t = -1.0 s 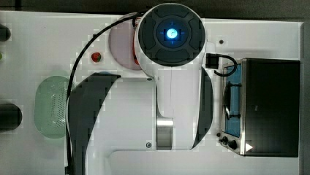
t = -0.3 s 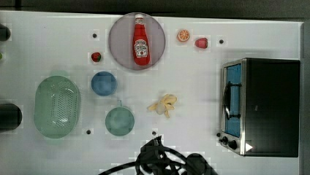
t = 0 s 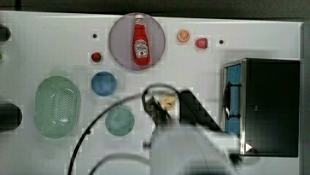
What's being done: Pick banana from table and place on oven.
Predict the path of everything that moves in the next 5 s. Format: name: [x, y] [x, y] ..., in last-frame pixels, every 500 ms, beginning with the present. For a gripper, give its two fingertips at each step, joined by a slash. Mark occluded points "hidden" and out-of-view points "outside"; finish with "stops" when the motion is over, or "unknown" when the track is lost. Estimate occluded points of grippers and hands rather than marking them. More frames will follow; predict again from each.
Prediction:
peeled banana: [164, 105] hidden [164, 105] [164, 105] [164, 105] [164, 104] [166, 101] [171, 101] [200, 102] [243, 104] hidden
gripper: [179, 139]/[157, 110] [170, 125]/[155, 105] [173, 110]/[160, 92] [174, 112]/[163, 95] [167, 110]/[159, 100] [166, 110]/[162, 104] [169, 103]/[164, 96] [173, 109]/[167, 100] [199, 109]/[193, 99] [258, 110]/[251, 101] [278, 118]/[270, 112]

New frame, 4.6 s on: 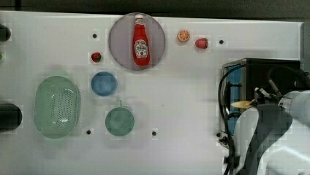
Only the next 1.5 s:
gripper: [265, 112]/[259, 104] [280, 120]/[271, 114] [293, 116]/[271, 101] [293, 113]/[266, 98]

